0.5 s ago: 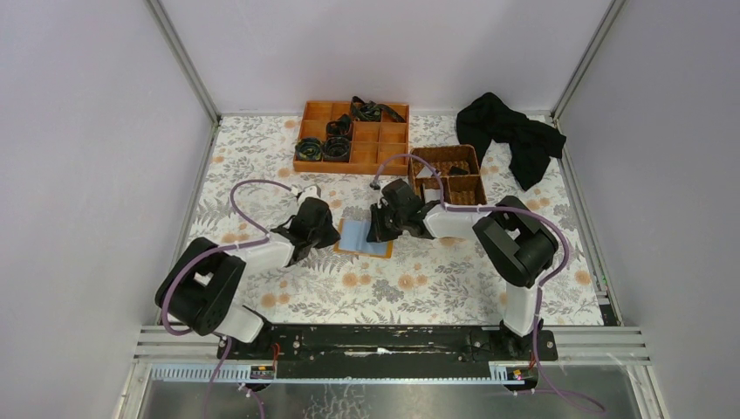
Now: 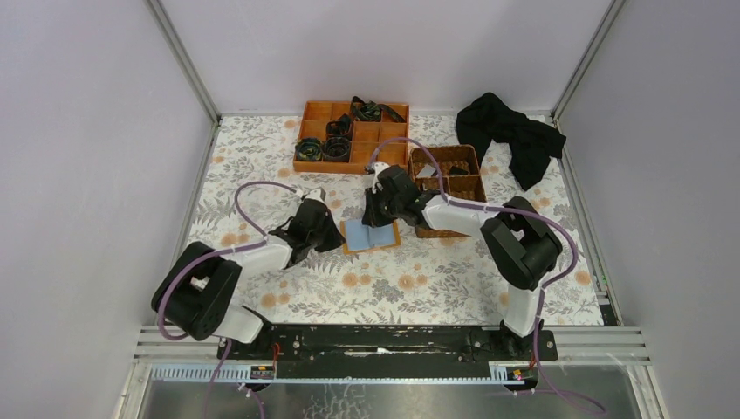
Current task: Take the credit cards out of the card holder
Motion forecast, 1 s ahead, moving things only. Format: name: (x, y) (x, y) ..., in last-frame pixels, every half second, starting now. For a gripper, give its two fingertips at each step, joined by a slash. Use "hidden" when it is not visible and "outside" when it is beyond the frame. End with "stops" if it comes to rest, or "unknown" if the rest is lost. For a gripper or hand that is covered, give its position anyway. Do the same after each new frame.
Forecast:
robot's left gripper: (344, 240)/(345, 240) (332, 223)/(355, 219) (331, 223)/(354, 220)
robot's right gripper: (363, 219)/(363, 219) (385, 209)/(412, 202) (453, 187)/(485, 192)

